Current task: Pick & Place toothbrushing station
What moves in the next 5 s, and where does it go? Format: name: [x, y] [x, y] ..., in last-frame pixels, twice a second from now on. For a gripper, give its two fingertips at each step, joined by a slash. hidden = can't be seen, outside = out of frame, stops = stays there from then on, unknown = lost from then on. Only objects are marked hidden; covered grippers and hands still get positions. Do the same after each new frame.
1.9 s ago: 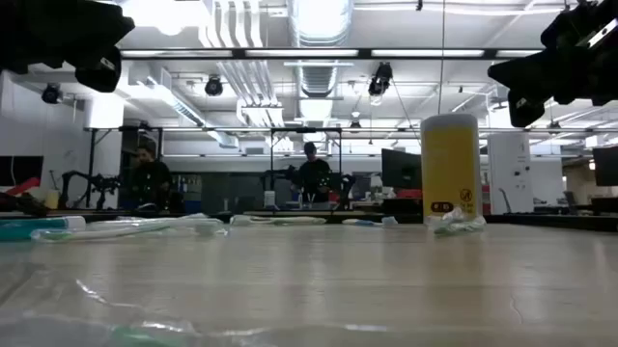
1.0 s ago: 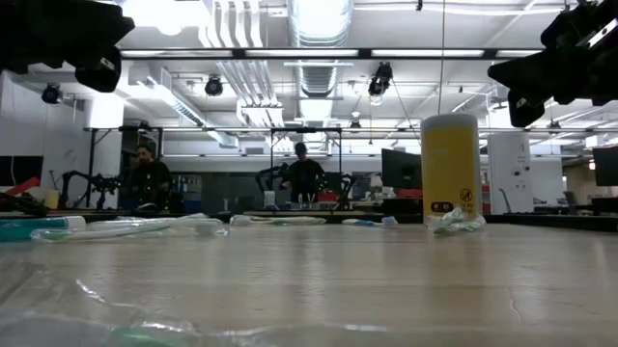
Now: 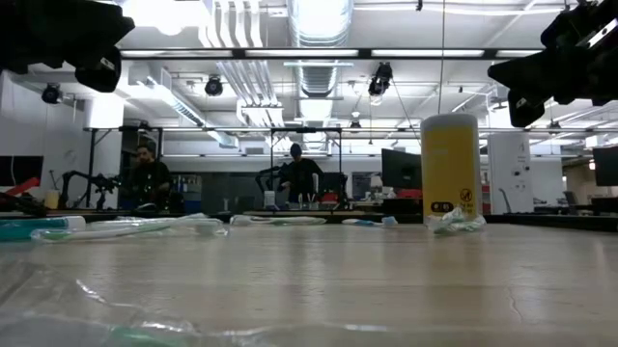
robot's left gripper: [135, 13]/[125, 3] [135, 13]/[125, 3] [137, 15]/[127, 5] [139, 16]/[129, 7] [138, 16]/[128, 5] [136, 37]/[127, 26] stops
robot's right gripper: [489, 72]/[489, 72] [489, 72]/[489, 72] [489, 72]/[489, 72] [489, 72]/[489, 72] [489, 72]/[489, 72] [489, 72]/[489, 72] [489, 72]/[489, 72] [489, 73]/[488, 73] [485, 67]/[485, 68] [504, 106]/[504, 106] [573, 104]/[573, 104]

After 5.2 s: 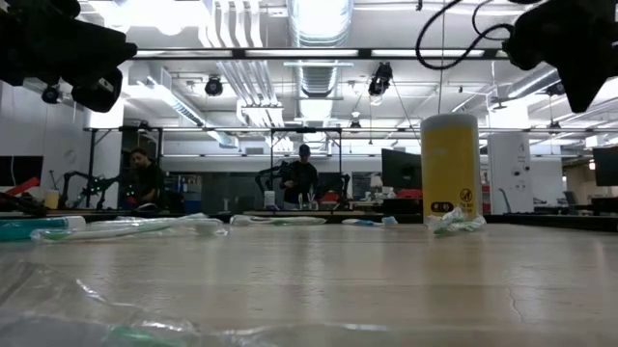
plastic-wrapped green and white toothbrush: [455, 223] [455, 223] [455, 223] [455, 223] [454, 223] [452, 224] [450, 224] [446, 225] stops
robot's right gripper: [578, 111]/[579, 111] outside outside outside outside outside outside outside outside outside outside

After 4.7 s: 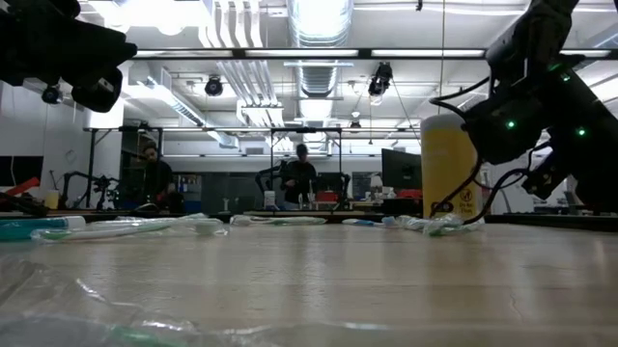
small teal mouthwash bottle with white cap: hidden hidden hidden hidden [460, 227] [450, 227] [436, 226] [422, 228] [416, 230] stops
robot's right gripper: outside outside [610, 234]/[612, 230] [477, 221]/[487, 226] [443, 228]/[455, 235] [436, 223]/[448, 231] [415, 218]/[427, 227] [394, 213]/[407, 224] [404, 170]/[417, 183] [458, 141]/[465, 154] [474, 160]/[478, 168]

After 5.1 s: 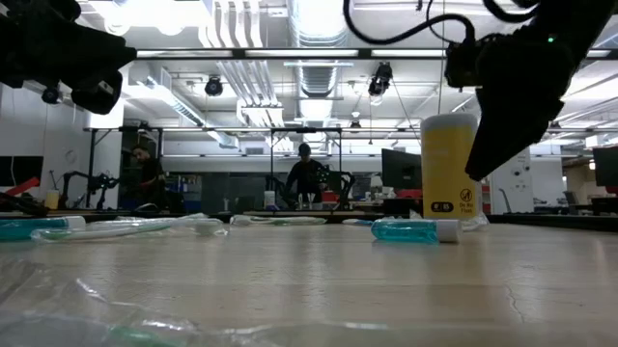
small teal mouthwash bottle with white cap: [416, 230] [416, 230] [416, 230] [416, 230] [416, 230] [416, 230] [416, 230] [416, 230] [416, 230] [416, 230] [419, 216]
robot's right gripper: [471, 170]/[475, 176] [464, 193]/[468, 196] [461, 207]/[465, 208] [463, 172]/[469, 175] [476, 173]/[478, 180] [473, 187]/[473, 194] [461, 209]/[462, 213] [442, 228]/[447, 229] [439, 234]/[445, 236] [442, 235]/[445, 236] [441, 225]/[444, 227]

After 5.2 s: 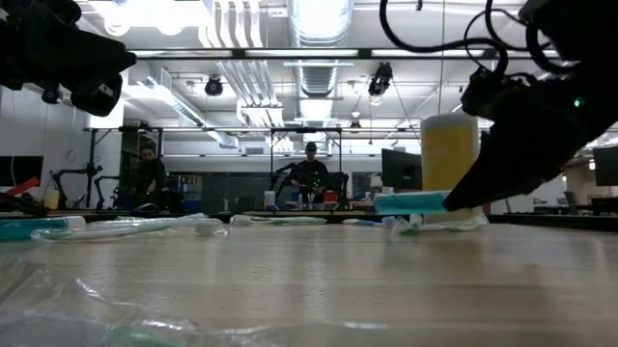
small teal mouthwash bottle with white cap: [421, 202] [460, 128] [541, 56] hidden hidden hidden hidden hidden hidden hidden hidden
robot's right gripper: [446, 203]/[448, 206] [479, 118]/[481, 124] [573, 29]/[573, 42] outside outside outside outside outside outside outside outside

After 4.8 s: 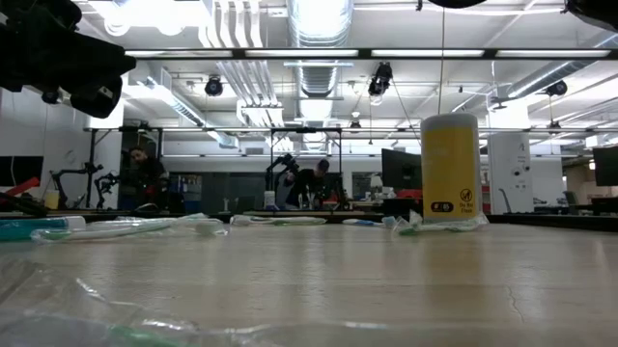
robot's right gripper: outside outside outside outside outside/[584, 0] outside/[581, 2] [599, 25]/[591, 50] outside outside outside outside

